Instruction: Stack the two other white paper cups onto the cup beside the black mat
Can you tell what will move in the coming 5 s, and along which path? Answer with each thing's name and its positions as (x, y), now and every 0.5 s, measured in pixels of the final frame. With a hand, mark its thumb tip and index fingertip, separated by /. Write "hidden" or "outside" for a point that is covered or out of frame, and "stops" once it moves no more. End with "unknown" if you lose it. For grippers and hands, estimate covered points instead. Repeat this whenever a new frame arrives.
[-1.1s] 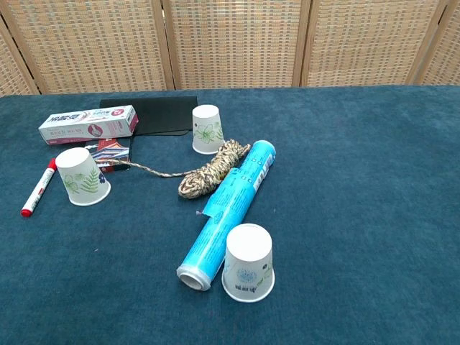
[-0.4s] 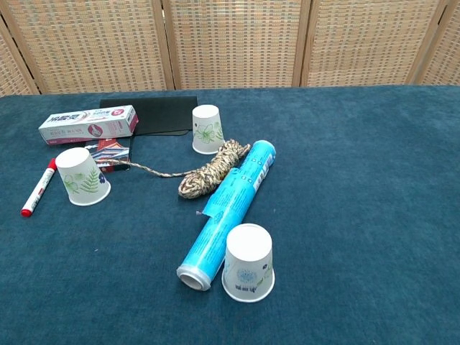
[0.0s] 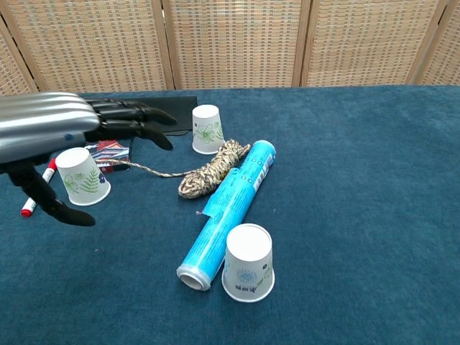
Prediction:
white paper cup with blue print: (248, 263) (248, 263) (257, 261) (266, 174) (224, 65) (213, 83) (207, 93) (206, 122) (207, 127) stops
five-fingered robot hand: (93, 222)/(171, 148) (193, 254)/(276, 201) (245, 263)/(285, 241) (257, 174)/(288, 149) (219, 62)/(234, 39) (211, 79)/(223, 59) (205, 89)/(217, 67) (182, 96)/(216, 41) (110, 129)/(154, 71) (48, 171)/(92, 123) (53, 183)/(84, 148)

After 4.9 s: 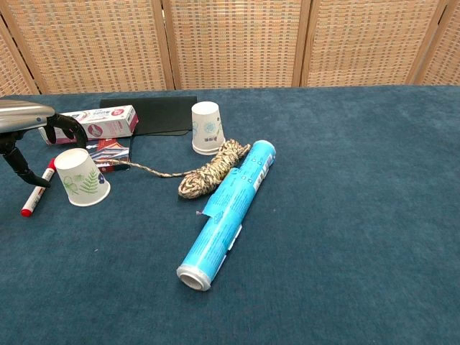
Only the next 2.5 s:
white paper cup with green leaves: (83, 177) (83, 175) (124, 116) (186, 85) (202, 88) (206, 119)
five-fingered robot hand: (50, 185)/(83, 148) (65, 175)/(86, 147) (107, 116)/(122, 86) (175, 83)/(183, 57) (192, 86)/(195, 61) (175, 80)/(190, 23)

